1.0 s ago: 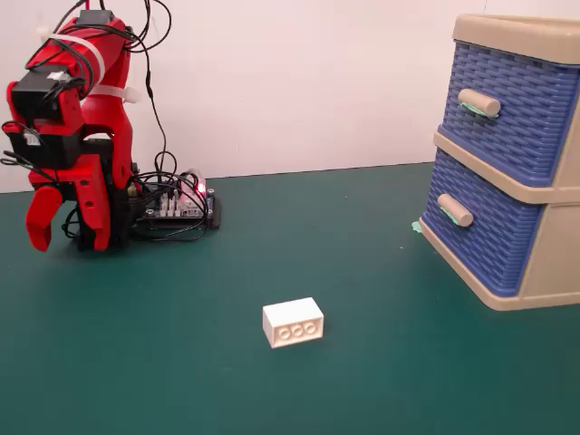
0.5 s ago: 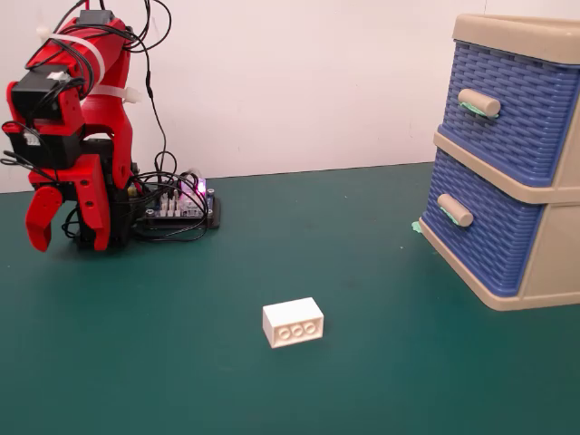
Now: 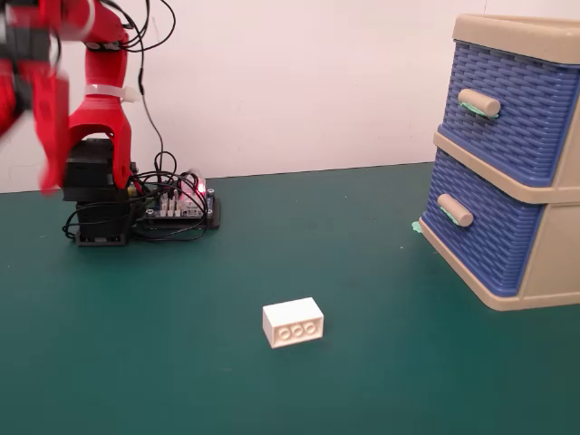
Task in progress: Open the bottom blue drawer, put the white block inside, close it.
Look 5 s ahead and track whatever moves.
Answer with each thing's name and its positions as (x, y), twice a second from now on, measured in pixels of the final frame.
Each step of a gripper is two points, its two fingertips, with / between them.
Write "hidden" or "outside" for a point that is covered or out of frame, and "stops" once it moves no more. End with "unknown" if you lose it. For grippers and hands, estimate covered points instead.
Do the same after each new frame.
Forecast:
blue drawer with beige handle: (515, 218) (515, 218) (515, 218) (515, 218) (515, 218) (513, 218) (504, 219) (489, 220) (473, 221) (464, 221) (464, 221)
gripper: outside/(36, 212) (240, 200)/(279, 177) (378, 210)/(384, 173) (444, 223)/(439, 187) (476, 214)/(473, 184) (474, 230)/(476, 210) (452, 214)/(454, 205) (351, 197)/(355, 183) (262, 206)/(293, 176) (277, 266)/(299, 275) (297, 327)/(320, 346)

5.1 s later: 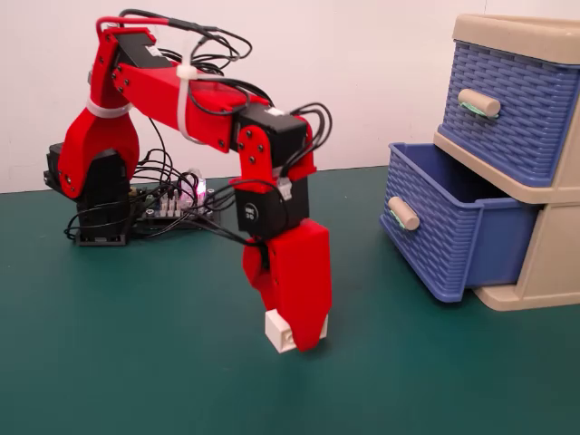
white block: (295, 327) (295, 329) (350, 251) (405, 173) (438, 126) hidden hidden hidden hidden hidden hidden
blue drawer with beige handle: (464, 221) (464, 221) (464, 221) (464, 221) (464, 221) (464, 221) (464, 221) (481, 220) (502, 219) (515, 218) (515, 218)
gripper: (296, 329)/(320, 349) (292, 342)/(304, 355) (341, 220)/(360, 219) (453, 126)/(471, 107) (459, 127)/(480, 101) (378, 109)/(412, 79) (359, 209)/(392, 194) (428, 211)/(456, 187) (453, 183)/(478, 154) (164, 123)/(215, 106) (54, 245)/(97, 242)

